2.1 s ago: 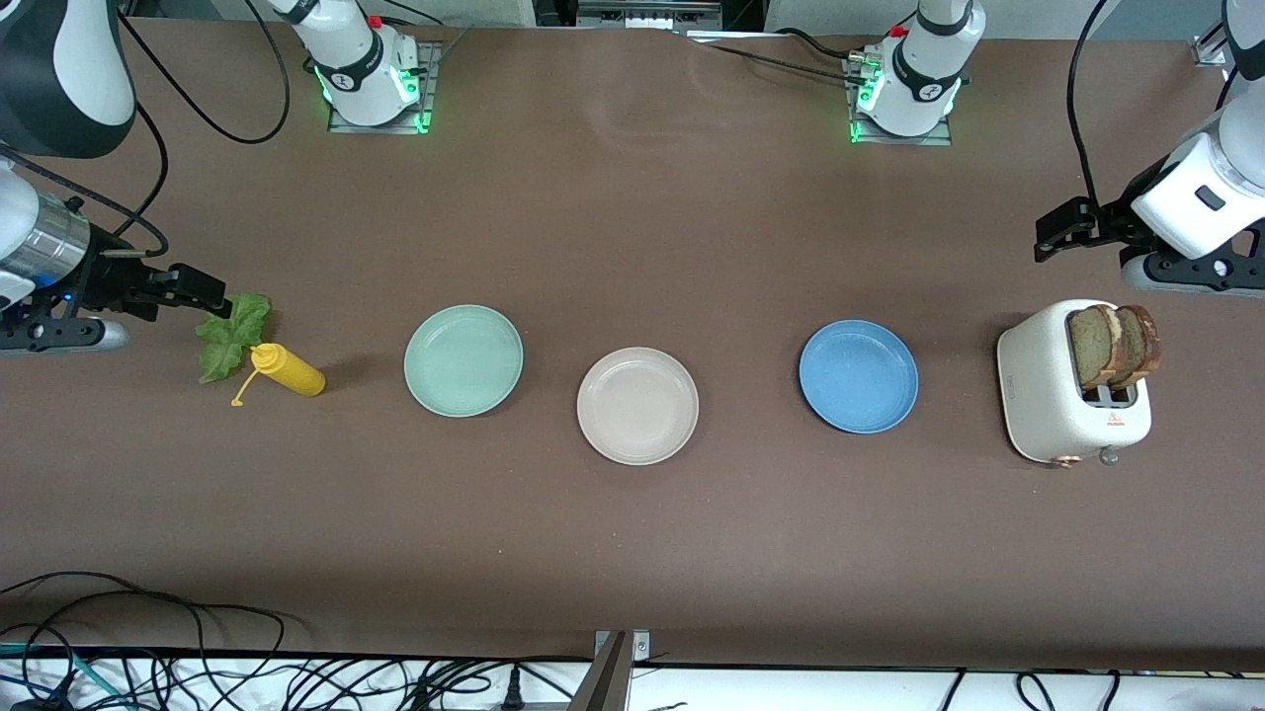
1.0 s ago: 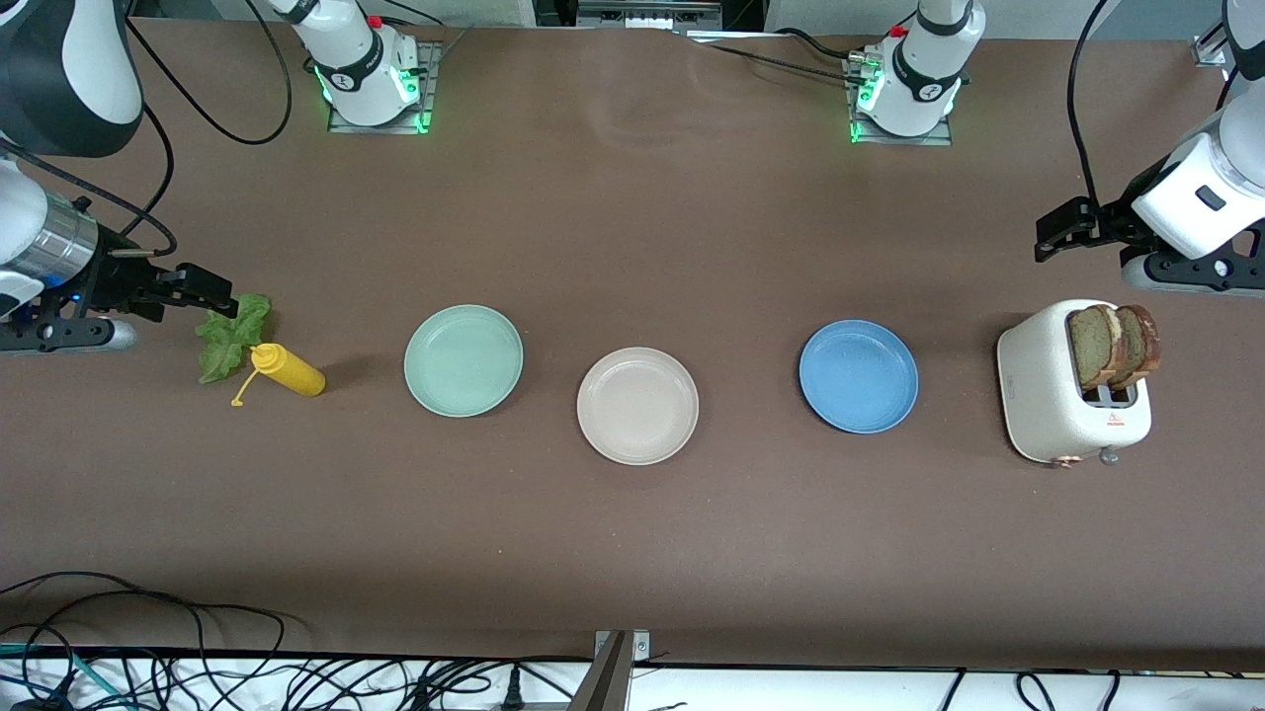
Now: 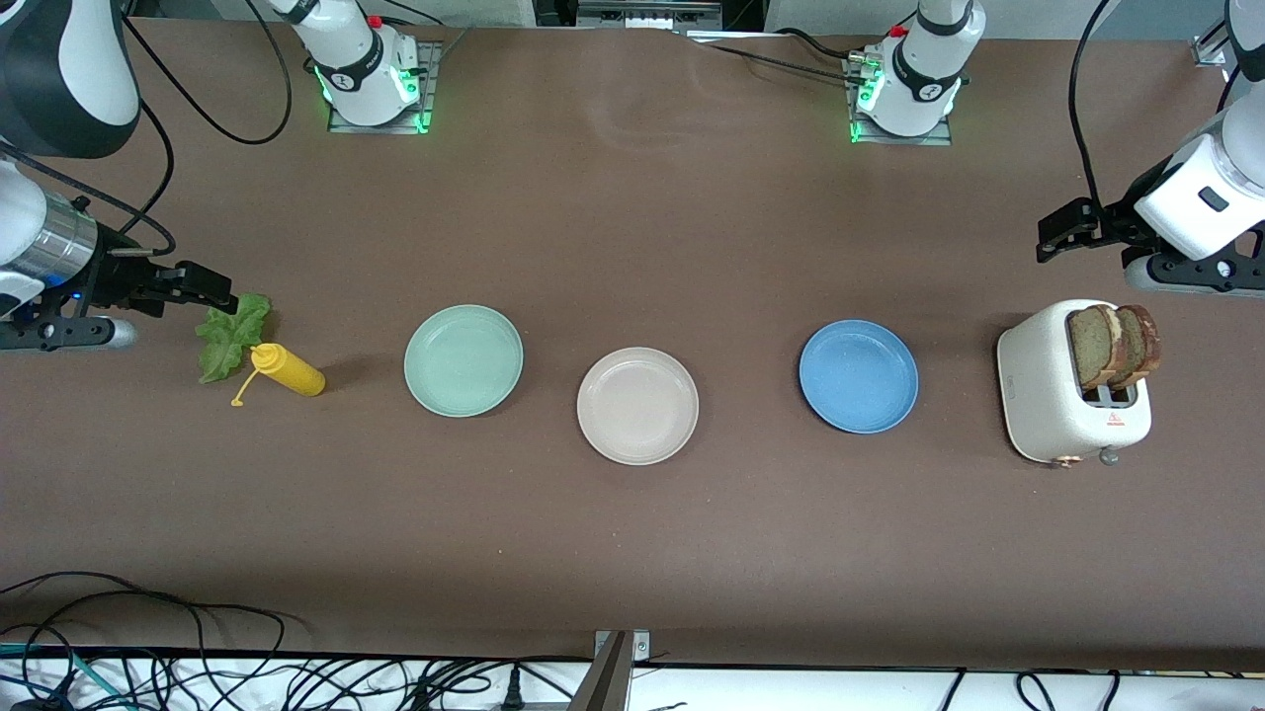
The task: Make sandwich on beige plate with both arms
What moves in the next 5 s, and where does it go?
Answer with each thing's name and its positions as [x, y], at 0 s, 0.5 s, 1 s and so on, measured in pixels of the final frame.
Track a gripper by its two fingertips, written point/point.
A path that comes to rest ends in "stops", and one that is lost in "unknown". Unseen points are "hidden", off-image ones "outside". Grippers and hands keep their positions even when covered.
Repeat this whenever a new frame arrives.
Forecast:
robot's right gripper: [162, 311]/[230, 308] [162, 310]/[230, 308] [162, 310]/[230, 308] [162, 310]/[230, 308] [162, 310]/[230, 307] [162, 310]/[230, 307] [163, 310]/[230, 307] [163, 310]/[230, 307] [143, 301]/[210, 302] [88, 306]/[150, 308] [101, 337]/[161, 337]

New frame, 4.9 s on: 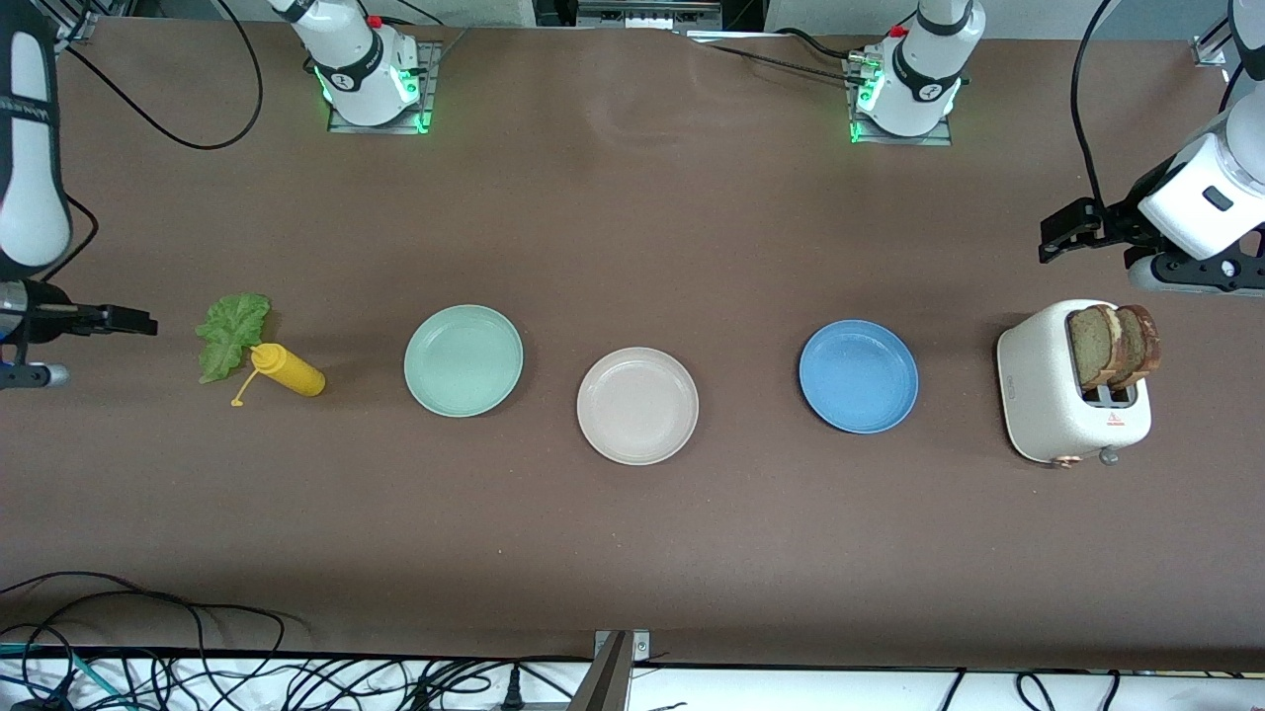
green lettuce leaf: [231, 334] [231, 334] [231, 334] [231, 334] [231, 334] [231, 334] [231, 334] [234, 329] [240, 321] [236, 314] [219, 309]
robot's left gripper: [1044, 254]/[1123, 260] [1044, 255]/[1123, 260] [1043, 256]/[1121, 261] [1065, 263]/[1142, 265] [1107, 293]/[1182, 293] [1097, 330]/[1165, 330] [1063, 341]/[1124, 341] [1074, 344]/[1097, 345] [1089, 342]/[1098, 342] [1119, 327]/[1127, 327] [1121, 324]/[1128, 325]
robot's right gripper: [90, 330]/[152, 329] [133, 350]/[190, 349] [122, 348]/[181, 345] [125, 344]/[184, 341] [133, 348]/[191, 346] [161, 364]/[215, 362] [190, 365]/[239, 365] [210, 347]/[256, 348] [214, 341]/[258, 343] [230, 340]/[245, 341] [234, 340]/[238, 341]

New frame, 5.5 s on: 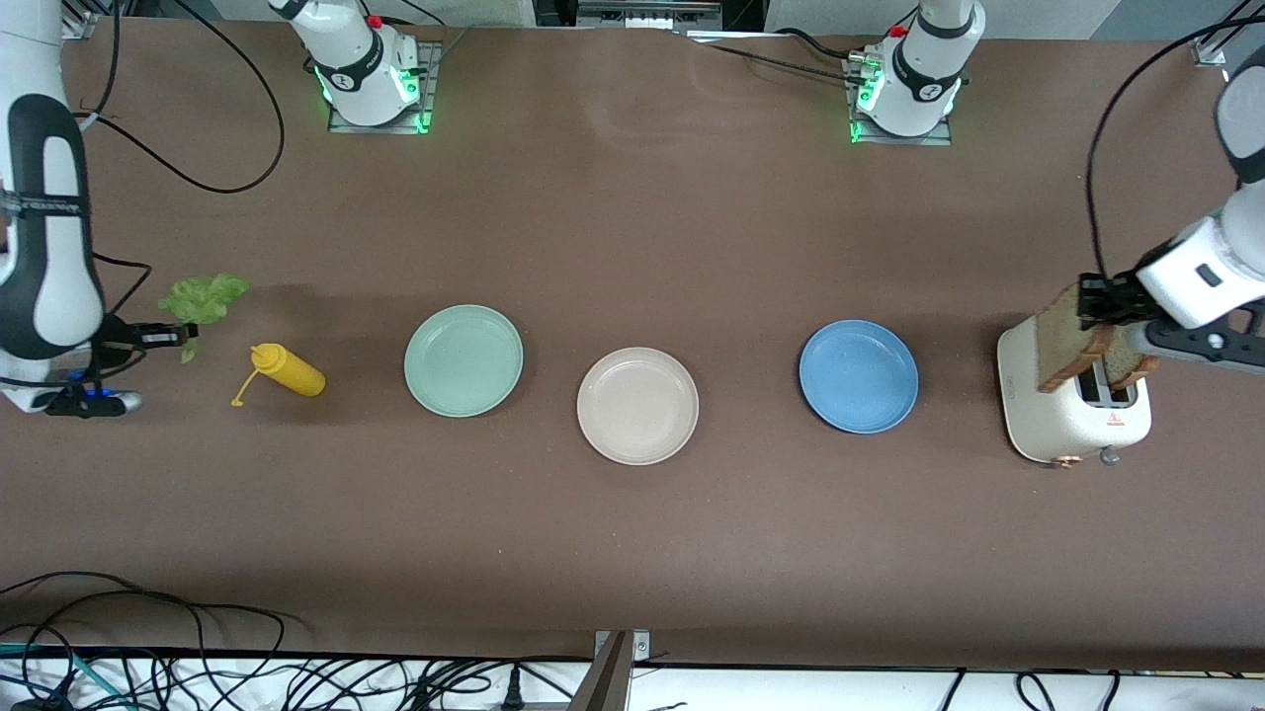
green lettuce leaf: [204, 304] [171, 289] [138, 274] [129, 264] [182, 270] [248, 281] [341, 297] [431, 314] [511, 332] [590, 349] [632, 375]
bread slice: [1071, 336] [937, 341] [803, 346] [695, 356] [657, 378] [636, 394] [640, 402] stops
robot's left gripper: [1088, 322]/[1096, 324] [938, 317]/[944, 319] [800, 318]/[805, 320] [699, 352]/[704, 353] [660, 378]/[664, 380] [642, 383]/[657, 391] [649, 385]/[683, 406] [677, 375]/[717, 398] [778, 373]/[826, 397] [905, 383]/[967, 408] [1018, 313]/[1094, 334]
robot's right gripper: [192, 330]/[195, 330] [149, 305]/[153, 305] [103, 294]/[106, 294] [103, 290]/[107, 290] [146, 298]/[150, 298] [223, 311]/[227, 311] [317, 324]/[321, 325] [413, 340]/[417, 341] [498, 367]/[502, 368] [564, 379]/[567, 382] [593, 394]/[595, 397]

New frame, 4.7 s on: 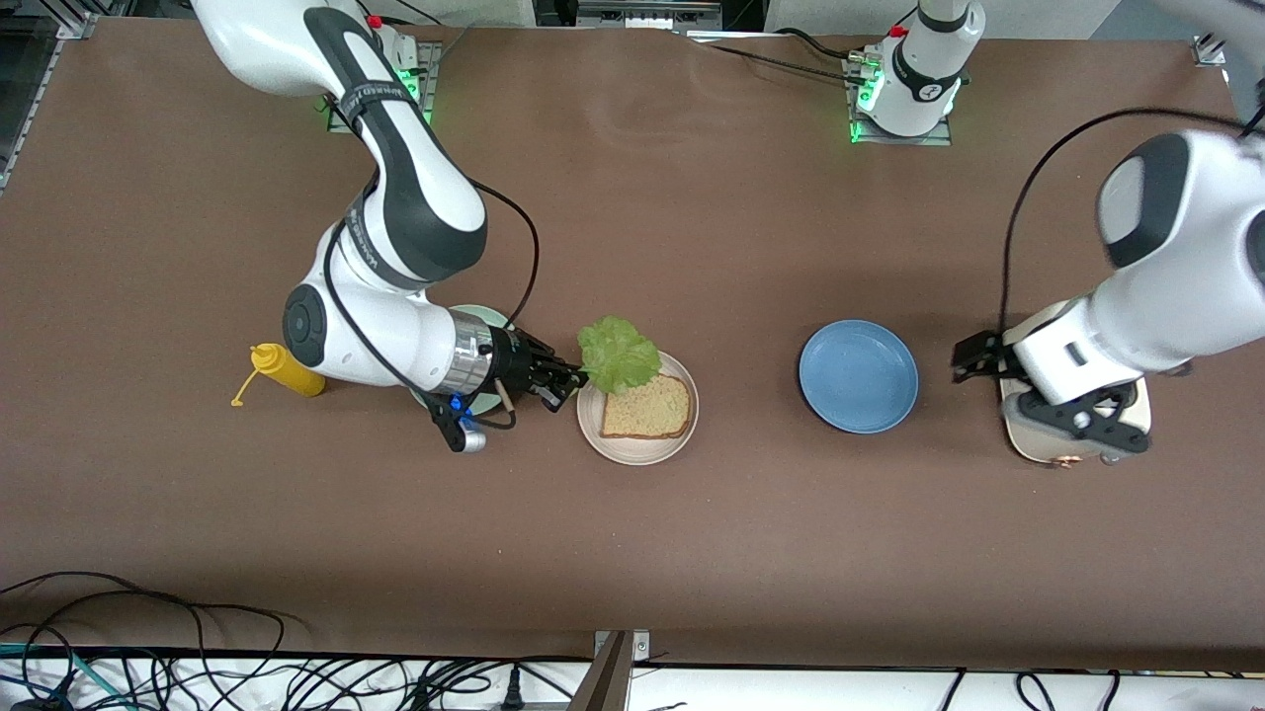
green lettuce leaf: [619, 355] [639, 385] [645, 397] stops
robot's left gripper: [955, 376]/[1023, 399] [1032, 292]/[1110, 312] [1040, 265]/[1119, 284] [1038, 263]/[1116, 282] [1032, 264]/[1111, 283] [1024, 256]/[1103, 275] [1027, 253]/[1108, 269] [1044, 254]/[1125, 268] stops
robot's right gripper: [580, 377]/[582, 380] [603, 403]/[604, 407] [610, 410]/[611, 414] [614, 408]/[615, 411] [615, 407]/[616, 410] [614, 399]/[621, 417] [603, 388]/[619, 437] [500, 382]/[530, 429] [334, 354]/[392, 372] [164, 335]/[229, 332] [127, 351]/[183, 331]

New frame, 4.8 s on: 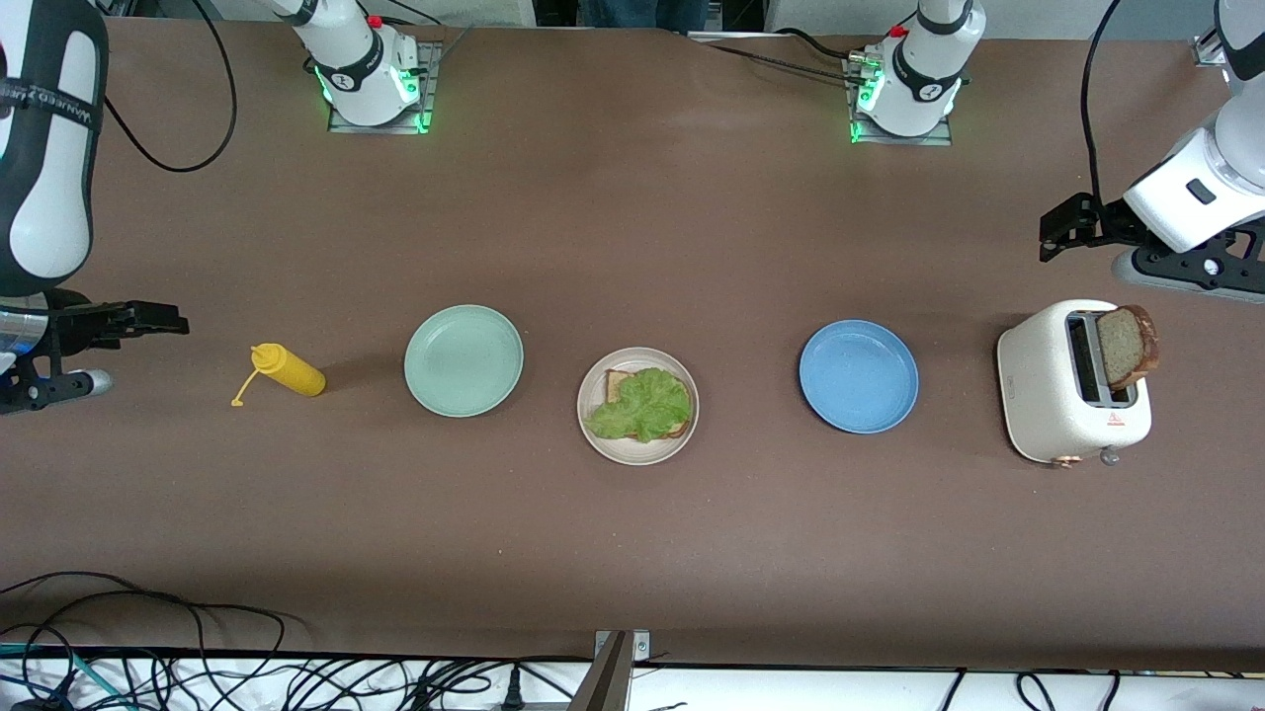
yellow mustard bottle: [287, 369] [287, 369] [287, 369] [287, 369] [287, 369] [287, 370] [296, 380] [329, 410] [391, 428] [466, 425] [514, 410]
robot's right gripper: [120, 340]/[183, 327] [151, 359]/[195, 329] [187, 384]/[217, 340] [224, 389]/[247, 341] [257, 388]/[275, 338] [284, 396]/[300, 346] [312, 396]/[320, 370] [351, 422]/[356, 406] [405, 439]/[408, 429] [466, 441]/[469, 431] [505, 420]/[507, 411]

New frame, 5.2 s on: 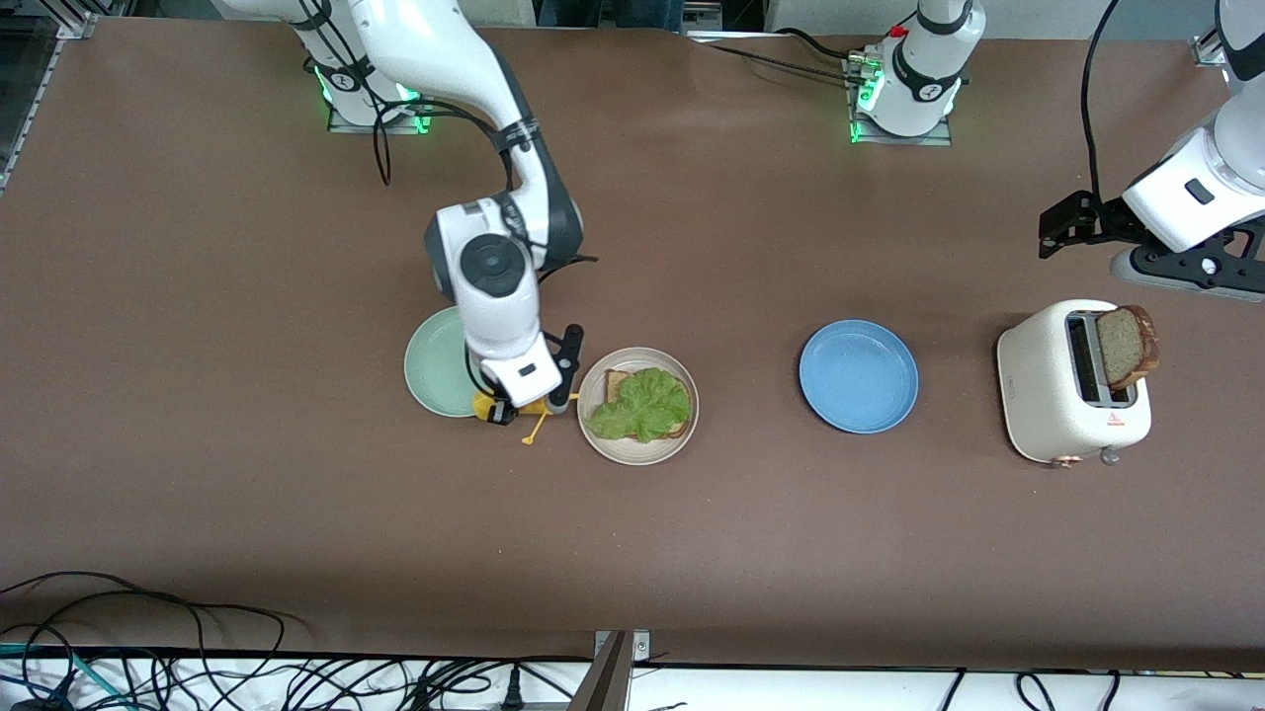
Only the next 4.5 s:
yellow mustard bottle: [516, 405] [526, 373] [528, 358] [528, 345] [524, 349] [513, 359] [434, 384] [334, 418] [247, 390] [221, 359]
robot's left gripper: [1045, 250]/[1126, 264] [1045, 250]/[1126, 264] [1045, 250]/[1126, 264] [1045, 250]/[1126, 264] [1045, 250]/[1126, 264] [1045, 250]/[1126, 264] [1045, 250]/[1126, 264] [1046, 250]/[1126, 264] [1050, 251]/[1130, 264] [1081, 259]/[1161, 266]
robot's right gripper: [510, 414]/[512, 405] [513, 385]/[515, 376] [496, 366]/[496, 358] [501, 357]/[501, 349] [504, 357]/[503, 350] [491, 369]/[490, 361] [411, 394]/[413, 384] [313, 409]/[319, 398] [251, 378]/[257, 366] [244, 356]/[247, 346]

